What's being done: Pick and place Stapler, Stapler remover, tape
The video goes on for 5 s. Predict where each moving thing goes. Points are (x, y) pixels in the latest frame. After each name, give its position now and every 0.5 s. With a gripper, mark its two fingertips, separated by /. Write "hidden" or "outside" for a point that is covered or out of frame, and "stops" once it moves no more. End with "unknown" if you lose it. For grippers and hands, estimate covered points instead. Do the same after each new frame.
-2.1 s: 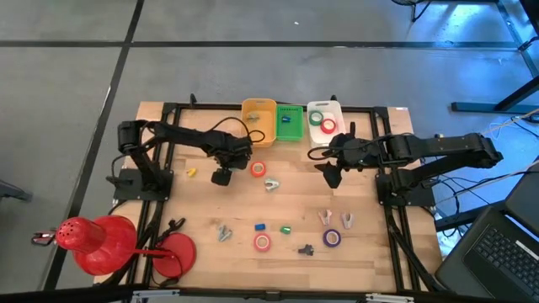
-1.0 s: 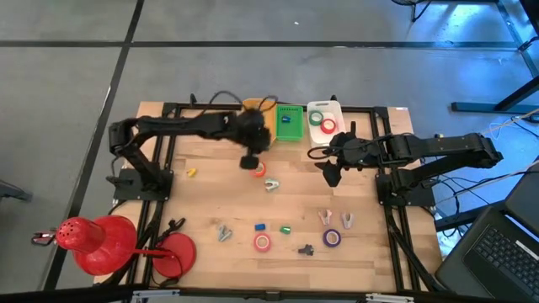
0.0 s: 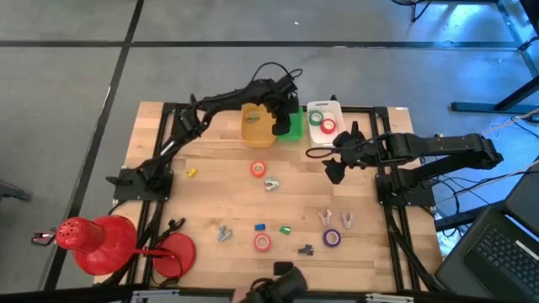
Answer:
robot's left gripper: (290, 123)/(290, 125) (292, 123)/(292, 125) (290, 119)/(291, 129) (281, 119)/(282, 128) (245, 139)/(247, 148) (222, 141)/(224, 150) (221, 139)/(224, 149) (218, 169)/(223, 177) (210, 203)/(217, 211) (218, 226)/(226, 233) (218, 230)/(225, 236)
robot's right gripper: (323, 162)/(332, 151) (323, 162)/(332, 151) (323, 162)/(332, 151) (322, 162)/(331, 151) (315, 180)/(319, 167) (292, 192)/(292, 177) (283, 191)/(284, 178) (291, 188)/(294, 175) (295, 180)/(299, 169) stops

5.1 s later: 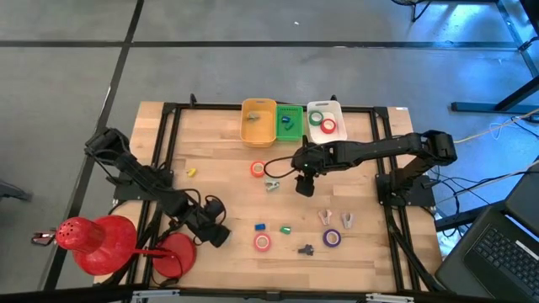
grey staple remover: (224, 233) (227, 233) (235, 225) hidden hidden hidden (259, 127) stops
robot's left gripper: (218, 231)/(224, 236) (225, 227)/(225, 227) (231, 218)/(231, 218) (245, 151)/(245, 151) (258, 111)/(258, 111) (258, 118)/(258, 118) (255, 118)/(258, 123) (242, 124)/(245, 130) (218, 146)/(223, 152) (212, 146)/(217, 152) (216, 140)/(221, 146)
robot's right gripper: (296, 179)/(299, 168) (296, 179)/(299, 168) (296, 179)/(299, 168) (309, 172)/(315, 162) (321, 167)/(328, 159) (321, 166)/(329, 158) (321, 166)/(329, 158) (322, 166)/(329, 158) (319, 166)/(327, 158) (330, 209)/(336, 202) (337, 230)/(342, 221)

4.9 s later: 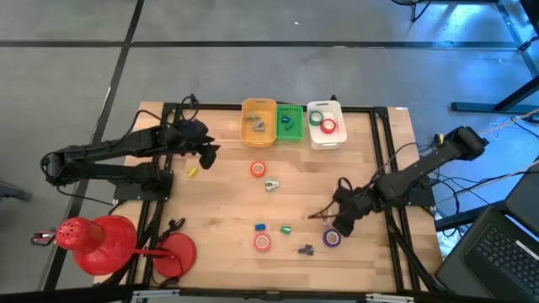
purple tape roll: (332, 238) hidden hidden (330, 206) (328, 141) hidden hidden hidden hidden hidden hidden
robot's right gripper: (337, 224)/(342, 215) (334, 236)/(338, 226) (333, 234)/(334, 231) (331, 191)/(332, 190) (331, 136)/(333, 135) (328, 128)/(329, 127) (323, 125)/(324, 123) (320, 128)/(321, 127) (315, 129)/(316, 128) (316, 133)/(316, 132) (313, 134)/(314, 133)

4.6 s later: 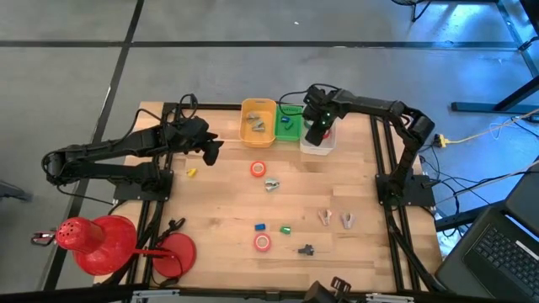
robot's left gripper: (218, 137)/(224, 143) (218, 136)/(223, 142) (218, 136)/(224, 142) (215, 144)/(221, 150) (191, 161)/(197, 167) (187, 168)/(193, 175) (190, 172)/(195, 178) (198, 174)/(199, 175) (257, 126)/(258, 128) (281, 121)/(282, 123) (283, 127)/(284, 128)
robot's right gripper: (315, 134)/(316, 132) (312, 135)/(313, 132) (309, 131)/(316, 120) (309, 156)/(313, 143) (304, 161)/(310, 147) (304, 161)/(310, 147) (305, 162)/(311, 148) (308, 162)/(313, 149) (328, 149)/(337, 137) (351, 142)/(363, 132) (353, 139)/(365, 129)

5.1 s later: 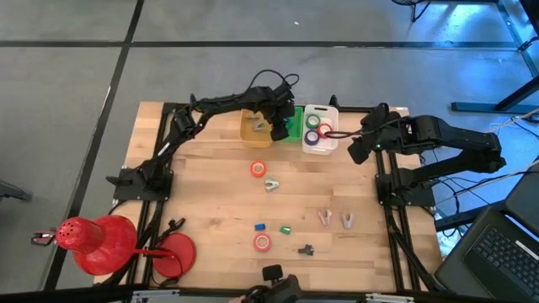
robot's left gripper: (284, 126)/(284, 128) (283, 127)/(284, 131) (283, 124)/(285, 134) (275, 169)/(274, 179) (271, 174)/(270, 183) (271, 174)/(270, 182) (267, 178)/(267, 184) (264, 180)/(264, 181) (276, 133)/(276, 134) (261, 114)/(262, 114) (263, 112)/(264, 113)

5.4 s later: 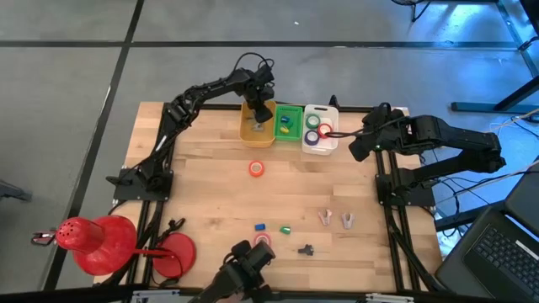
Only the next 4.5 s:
robot's left gripper: (261, 111)/(263, 116) (267, 107)/(271, 113) (261, 134)/(262, 145) (229, 151)/(229, 160) (227, 161)/(227, 171) (227, 157)/(228, 167) (226, 149)/(228, 160) (234, 157)/(237, 167) (248, 158)/(253, 164) (252, 163)/(256, 169)
robot's right gripper: (356, 135)/(368, 126) (356, 136)/(369, 127) (356, 136)/(369, 126) (355, 138)/(368, 128) (339, 172)/(346, 159) (332, 201)/(341, 192) (311, 216)/(316, 205) (304, 190)/(311, 179) (309, 182)/(317, 171) (309, 182)/(317, 171)

